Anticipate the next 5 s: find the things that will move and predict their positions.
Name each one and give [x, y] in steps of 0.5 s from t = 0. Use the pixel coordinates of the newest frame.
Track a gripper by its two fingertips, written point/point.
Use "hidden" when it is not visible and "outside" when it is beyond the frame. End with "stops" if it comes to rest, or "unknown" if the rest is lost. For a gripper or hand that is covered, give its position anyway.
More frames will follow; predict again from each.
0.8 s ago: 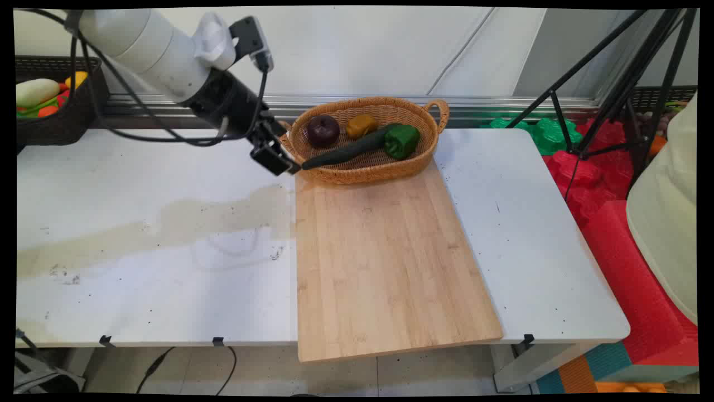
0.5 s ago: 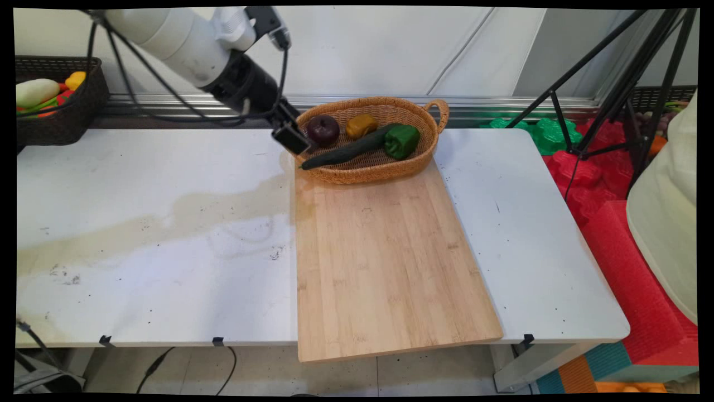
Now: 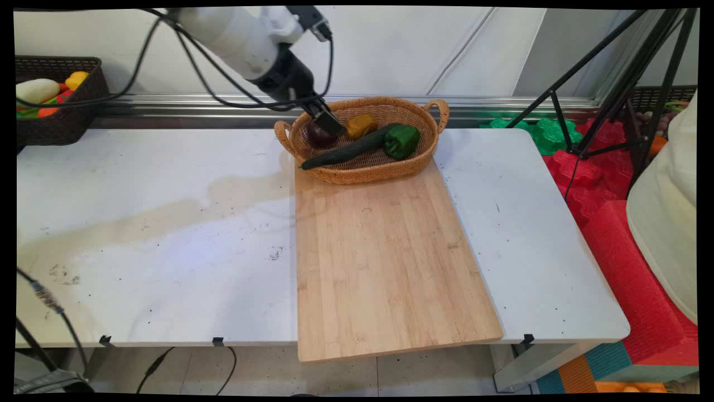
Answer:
dark green cucumber: [353, 148] [353, 148] [353, 148] [353, 148] [352, 146] [357, 128] [365, 121] [370, 148] [368, 187] [365, 201] [364, 208]
black robot gripper: [339, 134]/[336, 125] [355, 140]/[347, 129] [360, 151]/[351, 137] [359, 156]/[349, 140] [356, 152]/[348, 139] [361, 134]/[354, 122] [369, 128]/[361, 115] [372, 157]/[365, 143] [368, 201]/[360, 183] [362, 218]/[355, 199] [361, 223]/[354, 205]

